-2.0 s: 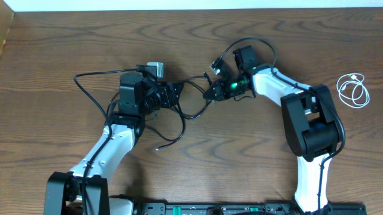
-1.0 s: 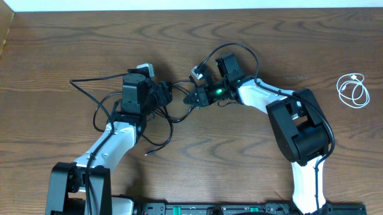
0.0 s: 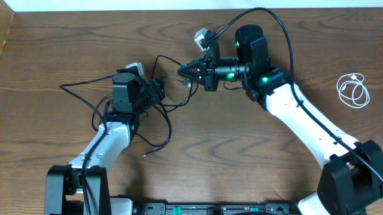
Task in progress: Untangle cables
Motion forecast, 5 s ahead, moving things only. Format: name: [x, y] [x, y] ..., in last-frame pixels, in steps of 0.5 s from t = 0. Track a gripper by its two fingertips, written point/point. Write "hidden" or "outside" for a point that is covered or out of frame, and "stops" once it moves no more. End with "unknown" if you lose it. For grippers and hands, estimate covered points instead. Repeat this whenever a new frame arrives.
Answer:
thin black cable: [172, 86] [176, 81] [185, 77] [191, 71] [200, 60] [215, 56] [256, 50] [293, 52] [310, 65] [313, 75] [316, 81]
robot's right gripper: [179, 72]/[179, 72] [184, 64]/[184, 64] [207, 45]/[207, 45] [213, 43]/[213, 43] [228, 39]/[228, 39] [248, 26]/[248, 26] [286, 18]/[286, 18] [338, 8]/[338, 8] [363, 53]/[369, 60] [349, 54]/[363, 69] [311, 76]/[316, 81]

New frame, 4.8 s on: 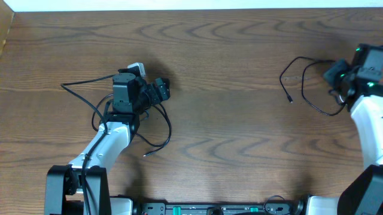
thick black cable: [136, 121] [136, 121] [136, 121] [136, 121] [136, 121] [136, 121] [137, 121] [142, 121] [150, 119] [166, 109] [182, 99]
robot's left gripper: [146, 85]/[168, 80] [156, 83]/[157, 83] [151, 83]/[152, 82] [143, 84]/[144, 84] [125, 87]/[130, 85] stops
robot's right gripper: [330, 69]/[336, 76] [280, 80]/[285, 84] [229, 82]/[235, 82] [186, 105]/[192, 104] [162, 120]/[176, 112] [159, 121]/[172, 112] [166, 122]/[172, 117] [166, 126]/[171, 122] [184, 112]/[184, 112] [214, 83]/[214, 83] [181, 87]/[193, 79]

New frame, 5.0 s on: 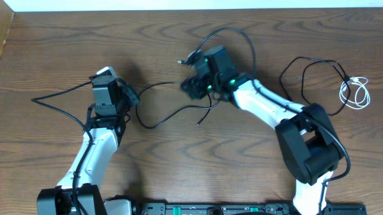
thick black cable: [182, 99] [182, 98] [182, 98] [185, 100] [189, 102] [190, 102] [190, 102] [190, 102] [190, 102] [191, 100] [193, 98]
robot's left gripper: [122, 88]/[129, 85] [107, 100]/[115, 92] stops
robot's right gripper: [181, 87]/[193, 79] [158, 117]/[169, 103] [163, 124]/[173, 111] [171, 125]/[175, 119] [198, 116]/[204, 110] [167, 123]/[175, 110] [147, 134]/[159, 116] [141, 135]/[151, 121] [145, 131]/[153, 121] [145, 134]/[150, 126] [147, 134]/[147, 134]

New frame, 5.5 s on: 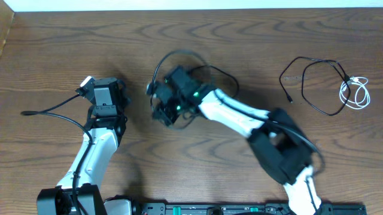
thick black cable: [195, 95] [214, 79] [234, 64] [261, 67] [278, 75] [278, 87] [281, 93] [281, 94] [281, 94] [281, 94] [288, 101]
robot's left gripper: [106, 98]/[113, 91] [106, 98]/[113, 91] [107, 97]/[114, 91] [108, 97]/[115, 90] [108, 97]/[115, 90] [108, 97]/[115, 90] [109, 97]/[116, 90] [114, 96]/[121, 89] [123, 99]/[129, 92] [121, 109]/[139, 92] [121, 109]/[139, 92]
robot's right gripper: [153, 116]/[153, 116] [167, 78]/[167, 78] [225, 56]/[225, 56] [298, 48]/[298, 48] [316, 52]/[316, 52] [294, 49]/[325, 63] [286, 57]/[316, 70] [269, 73]/[296, 84] [222, 80]/[232, 79] [216, 83]/[216, 83] [251, 75]/[251, 75]

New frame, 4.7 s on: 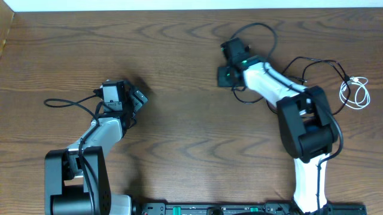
thick black cable: [281, 94] [292, 106] [309, 113] stops
robot's right gripper: [227, 80]/[227, 80] [262, 73]/[263, 73] [260, 61]/[282, 75] [261, 67]/[283, 78] [261, 54]/[287, 59] [291, 63]/[327, 65] [363, 130]/outside [370, 133]/outside outside outside [305, 155]/[357, 135]

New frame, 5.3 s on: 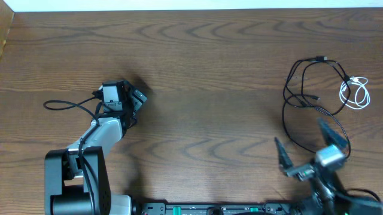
robot's right gripper: [276, 136]/[314, 119] [271, 122]/[298, 113] [264, 125]/[291, 118] [265, 126]/[295, 121] [264, 128]/[296, 119] [264, 128]/[296, 119] [267, 126]/[299, 117] [278, 122]/[312, 117] [277, 123]/[311, 117] stops

